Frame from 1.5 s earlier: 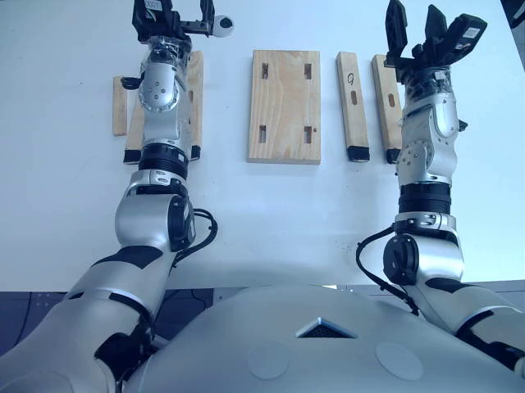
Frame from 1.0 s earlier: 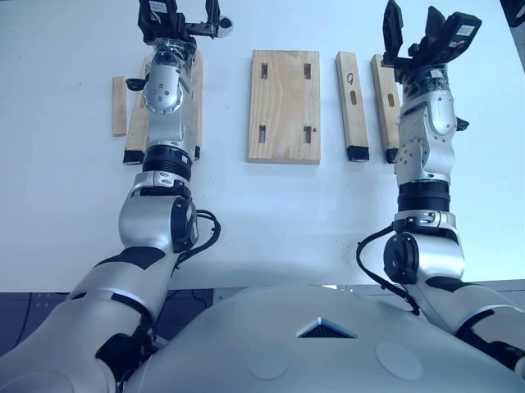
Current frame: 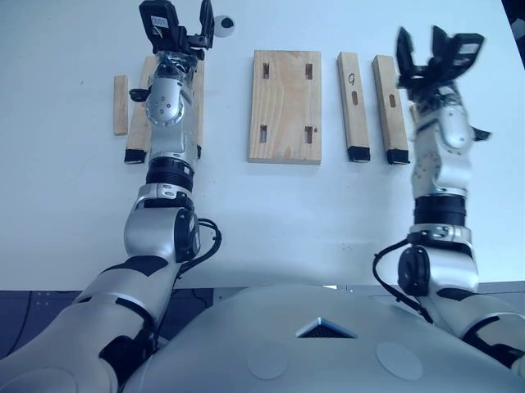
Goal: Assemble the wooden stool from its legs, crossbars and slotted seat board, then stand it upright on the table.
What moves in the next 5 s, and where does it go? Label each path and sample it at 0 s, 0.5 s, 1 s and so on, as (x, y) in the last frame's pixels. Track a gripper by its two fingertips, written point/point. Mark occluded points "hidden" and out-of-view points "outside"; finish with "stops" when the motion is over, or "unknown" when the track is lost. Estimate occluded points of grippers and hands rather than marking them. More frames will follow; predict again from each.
wooden crossbar with black tip: (426, 126) (426, 126) (426, 126) (389, 95) (343, 55) (314, 33) (263, 37) (142, 45) (117, 66) (117, 75) (127, 76)
left gripper: (167, 0)/(206, 0) (172, 0)/(212, 0) (178, 1)/(218, 1) (214, 1)/(245, 1) (257, 0)/(277, 0) (283, 0)/(295, 0) (238, 5)/(247, 5) (125, 19)/(131, 16) (104, 44)/(111, 41) (105, 53)/(112, 51) (115, 56)/(123, 53)
right gripper: (402, 27)/(435, 26) (412, 83)/(437, 81) (422, 139)/(440, 136) (392, 123)/(409, 114) (351, 89)/(370, 74) (324, 70)/(344, 51) (322, 79)/(343, 59) (327, 96)/(353, 74) (329, 103)/(356, 82) (328, 107)/(354, 87) (327, 109)/(352, 89)

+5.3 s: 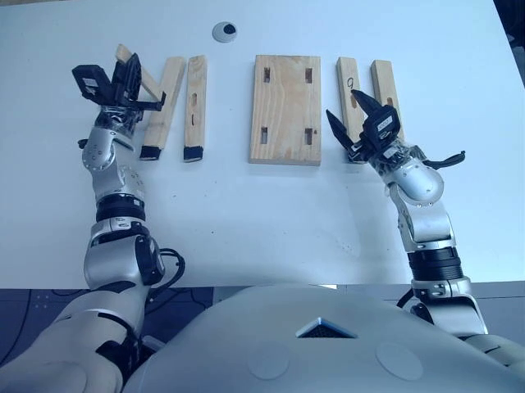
wooden crossbar with black tip: (140, 75) (145, 74) (147, 77) (147, 78) hidden hidden (310, 4) (306, 14) (306, 33) (312, 49) (299, 72)
slotted wooden leg: (162, 108) (164, 108) (164, 111) (166, 111) (227, 82) (302, 47) (309, 54) (329, 58) (350, 62) (365, 72) (361, 74)
left gripper: (128, 55)/(135, 52) (146, 94)/(160, 97) (143, 116)/(170, 122) (148, 127)/(172, 131) (212, 100)/(228, 104) (290, 63)/(299, 67) (296, 74)/(305, 78) (279, 78)/(288, 81) (255, 76)/(263, 79) (255, 78)/(263, 80) (247, 73)/(255, 76)
right gripper: (326, 110)/(351, 89) (326, 115)/(351, 96) (326, 118)/(350, 99) (324, 120)/(348, 101) (329, 67)/(353, 56) (335, 0)/(358, 0) (333, 0)/(351, 0) (336, 16)/(348, 14) (338, 43)/(348, 37) (339, 78)/(349, 59) (331, 97)/(334, 70)

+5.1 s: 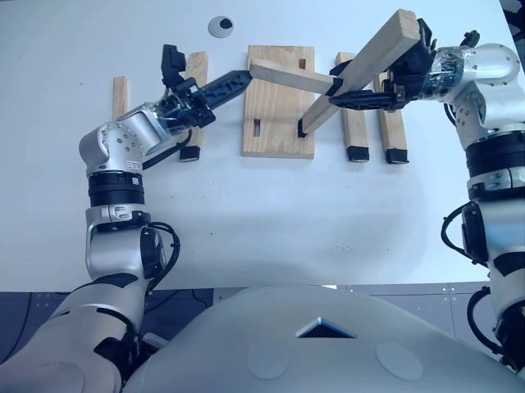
wooden crossbar with black tip: (295, 77) (283, 86) (278, 94) (278, 95) (278, 95) (277, 96) stops
slotted wooden leg: (359, 74) (344, 76) (338, 83) stops
wooden leg marked 9: (352, 106) (352, 106) (352, 106) (352, 106) (347, 106) hidden hidden hidden (334, 17) (313, 18) (236, 22)
left gripper: (244, 72)/(253, 75) (188, 53)/(196, 51) (172, 32)/(182, 29) (183, 35)/(192, 33) (191, 39)/(200, 38) outside outside outside outside outside outside
right gripper: (329, 100)/(331, 72) (317, 105)/(317, 77) (332, 122)/(335, 90) (345, 124)/(366, 109) (342, 139)/(366, 129) (348, 91)/(370, 85) (357, 26)/(375, 24) (348, 3)/(363, 0) (329, 8)/(345, 0) (333, 13)/(351, 2) (363, 14)/(383, 0)

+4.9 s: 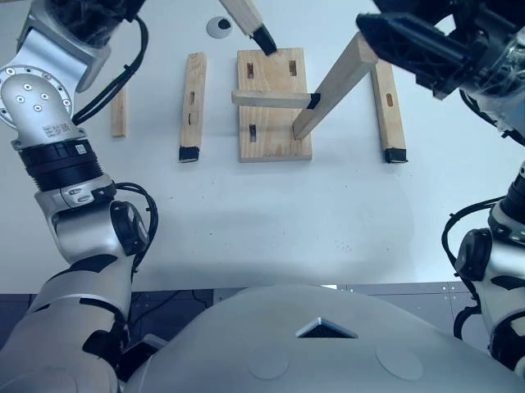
slotted wooden seat board: (274, 105) (274, 105) (275, 105) (276, 106) (280, 105) (285, 104) (290, 103) (290, 102) (289, 99) (287, 114) (285, 129)
wooden crossbar with black tip: (276, 99) (276, 99) (277, 99) (278, 100) (283, 99) (290, 99) (296, 98) (301, 93) (320, 78) (330, 87) (341, 96)
slotted wooden leg: (336, 85) (336, 85) (337, 86) (338, 87) (343, 86) (352, 85) (360, 84) (362, 75) (364, 46) (365, 48) (366, 51)
wooden leg marked 9: (244, 13) (204, 56) (205, 66) (206, 76) (216, 79) (232, 79) (246, 78) (252, 78) (280, 83) (306, 103) (331, 122)
left gripper: outside (209, 38)/(220, 42) (220, 57)/(227, 70) (232, 75)/(235, 98) (244, 84)/(246, 110) (258, 85)/(259, 112) (269, 86)/(270, 113) (272, 84)/(277, 110) (278, 80)/(297, 102) (265, 73)/(282, 98) (252, 67)/(268, 95)
right gripper: (357, 18)/(376, 0) (389, 0)/(414, 0) (384, 1)/(410, 0) (379, 3)/(405, 0) (375, 7)/(400, 0) (372, 12)/(394, 0) (370, 16)/(389, 0) (367, 37)/(386, 18) (347, 131)/(361, 92) (337, 145)/(351, 116) (328, 159)/(342, 140)

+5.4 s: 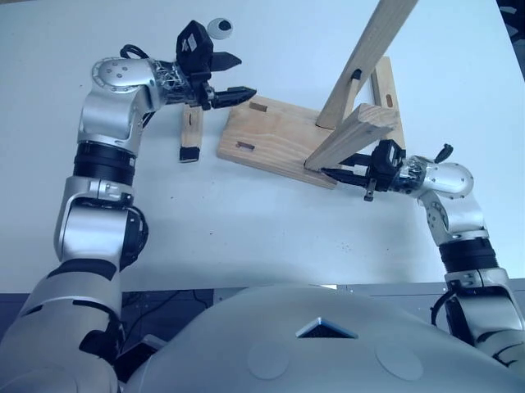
slotted wooden seat board: (283, 141) (281, 137) (287, 134) (286, 124) (282, 117) stops
wooden crossbar with black tip: (349, 103) (344, 95) (340, 68) (300, 34) (275, 21) stops
slotted wooden leg: (367, 53) (356, 49) (323, 42) (306, 34) (310, 32) stops
wooden leg marked 9: (352, 138) (353, 132) (369, 87) (292, 46) (235, 38) stops
plain wooden crossbar: hidden (119, 106) (119, 106) (119, 106) (119, 106) (119, 106) (121, 85) (155, 53) (234, 27) (297, 7) (330, 8)
left gripper: (242, 61)/(257, 92) (229, 50)/(250, 74) (226, 86)/(237, 114) (242, 116)/(246, 147) (191, 74)/(210, 102) (119, 88)/(153, 100) (104, 102)/(132, 103) (143, 69)/(165, 71) (221, 31)/(250, 35) (284, 0)/(319, 7) (279, 12)/(300, 39)
right gripper: (321, 170)/(335, 160) (319, 199)/(326, 176) (315, 187)/(323, 163) (317, 143)/(333, 123) (339, 102)/(364, 83) (354, 90)/(383, 72) (365, 86)/(395, 68) (373, 77)/(405, 60) outside outside outside

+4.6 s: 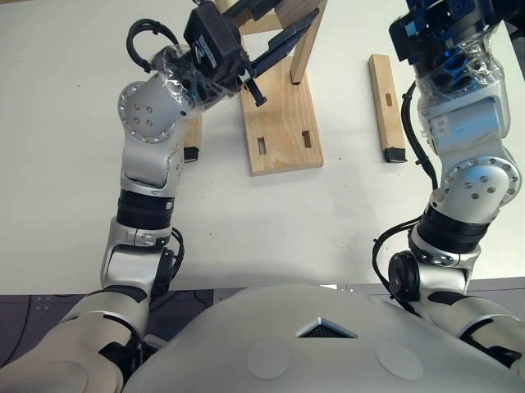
plain wooden crossbar: (297, 8) (338, 8) (396, 56) (418, 72) (414, 72) (416, 73) (414, 79) (410, 79) (410, 78) hidden (386, 11)
slotted wooden leg: (389, 109) (389, 109) (389, 109) (389, 109) (387, 109) (391, 108) (389, 111) (388, 112) (387, 111) (407, 42) (346, 47)
left gripper: (285, 0)/(319, 9) (278, 15)/(295, 47) (239, 4)/(267, 27) (225, 0)/(256, 20) (226, 2)/(256, 24) (226, 3)/(257, 26) (221, 2)/(251, 25) (219, 2)/(250, 25) (220, 5)/(250, 26) (273, 49)/(292, 63) (301, 51)/(313, 57)
right gripper: outside outside (429, 52)/(444, 53) (427, 48)/(442, 50) (422, 48)/(437, 50) (422, 51)/(437, 54) (414, 67)/(430, 71) (395, 111)/(417, 111) (382, 141)/(407, 140) (395, 69)/(423, 68) (353, 105)/(375, 93)

